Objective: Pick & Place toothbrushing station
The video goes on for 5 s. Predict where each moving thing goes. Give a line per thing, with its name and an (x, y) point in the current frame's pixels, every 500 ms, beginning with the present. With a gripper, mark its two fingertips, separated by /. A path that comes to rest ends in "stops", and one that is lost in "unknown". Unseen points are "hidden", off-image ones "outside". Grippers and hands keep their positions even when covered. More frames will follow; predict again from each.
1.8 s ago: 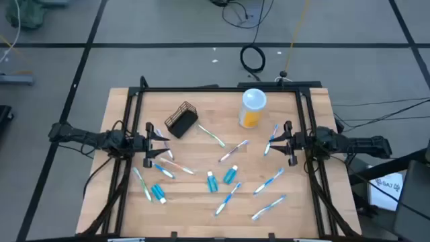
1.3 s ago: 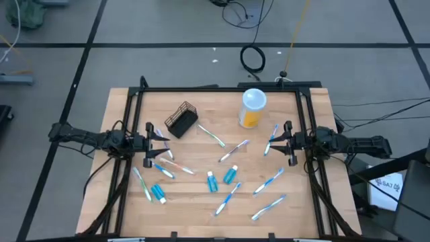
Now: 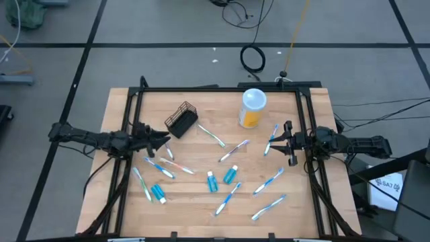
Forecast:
purple and white toothbrush: (165, 145) (165, 145) (165, 145) hidden hidden (165, 144) (164, 145) (160, 151) (161, 144) (169, 133) (168, 114)
blue and white toothbrush: (159, 168) (159, 168) (159, 168) (159, 168) (159, 168) (159, 168) (158, 169) (156, 176) (155, 179) stops
robot's left gripper: (170, 134)/(171, 138) (172, 136)/(171, 139) (179, 138)/(181, 144) (167, 146)/(173, 149) (158, 141)/(166, 142) (154, 140)/(162, 139) (158, 140)/(163, 140) (157, 142)/(158, 142) (161, 139)/(161, 139) (174, 131)/(174, 132) (170, 108)/(170, 108)

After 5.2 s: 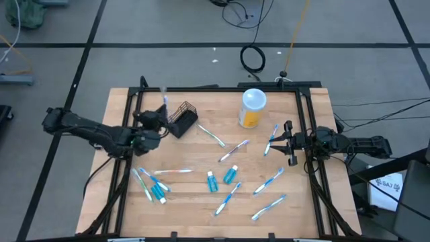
purple and white toothbrush: (165, 104) (168, 104) (171, 103) (174, 106) (176, 111) (179, 115) hidden hidden hidden (175, 116) (167, 112)
robot's left gripper: (165, 104)/(165, 105) (163, 102)/(163, 102) (172, 96)/(172, 96) (174, 100)/(174, 100) (174, 107)/(174, 107) (177, 111)/(177, 111) (173, 112)/(176, 113) (175, 111)/(179, 112) (180, 110)/(184, 112) (180, 113)/(181, 113) (174, 106)/(174, 106)

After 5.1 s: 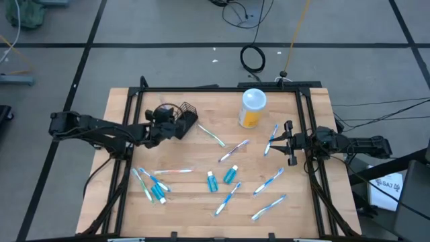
purple and white toothbrush: (165, 111) (167, 115) (171, 115) (172, 115) (173, 116) stops
robot's left gripper: (173, 108)/(173, 108) (172, 111)/(173, 111) (172, 112)/(177, 114) (172, 114)/(177, 116) (173, 112)/(179, 116) (172, 109)/(180, 115) (176, 105)/(183, 112) (177, 106)/(180, 109) (176, 109)/(178, 111) (174, 112)/(176, 114) (174, 114)/(175, 116)

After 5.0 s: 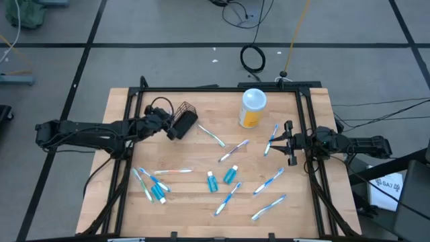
orange and white toothbrush: (173, 171) (173, 171) (173, 171) (173, 171) (173, 171) (173, 171) (173, 171) (173, 171) (174, 171) (183, 161) (190, 153)
robot's left gripper: (174, 114)/(175, 116) (171, 113)/(177, 119) (172, 118)/(178, 124) (174, 129)/(177, 136) (175, 146)/(177, 152) (172, 165)/(173, 173) (175, 166)/(177, 174) (171, 167)/(173, 175) (175, 172)/(175, 173) (186, 164)/(186, 164) (195, 147)/(194, 148)
robot's right gripper: (269, 147)/(269, 142) (269, 147)/(269, 142) (269, 147)/(269, 142) (269, 147)/(269, 142) (270, 146)/(270, 141) (274, 142)/(273, 137) (266, 136)/(266, 132) (242, 139)/(242, 134) (210, 152)/(210, 148) (202, 162)/(202, 155) (201, 161)/(201, 154)

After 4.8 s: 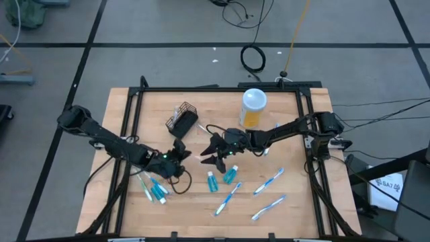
orange and white toothbrush: (189, 155) (192, 150) (194, 146) (193, 144) (193, 140) (194, 157) (193, 166) (193, 166) (191, 163) stops
robot's left gripper: (191, 152)/(191, 153) (195, 146)/(195, 146) (196, 145)/(195, 145) (196, 144)/(195, 146) (200, 153)/(198, 160) (182, 148)/(181, 156) (182, 158)/(182, 166) (192, 158)/(191, 166) (194, 162)/(193, 171) stops
robot's right gripper: (201, 161)/(201, 155) (200, 154)/(201, 148) (200, 152)/(200, 148) (201, 149)/(201, 147) (202, 145)/(202, 143) (202, 161)/(202, 159) (201, 169)/(200, 167) (201, 168)/(200, 166) (198, 164)/(197, 162) stops

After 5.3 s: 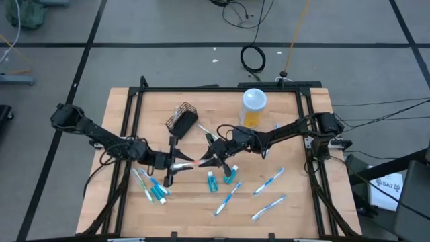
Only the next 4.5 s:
orange and white toothbrush: (192, 163) (194, 159) (195, 155) (188, 143) hidden hidden (171, 118) stops
robot's left gripper: (194, 161)/(193, 168) (193, 163)/(193, 165) (195, 157)/(195, 159) (192, 140)/(192, 141) (181, 121)/(181, 122) (171, 119)/(171, 120) (170, 119)/(171, 119) (169, 116)/(170, 117) (171, 120)/(173, 120) (171, 119)/(174, 120)
robot's right gripper: (198, 165)/(197, 163) (199, 166)/(197, 163) (201, 162)/(199, 157) (212, 154)/(212, 149) stops

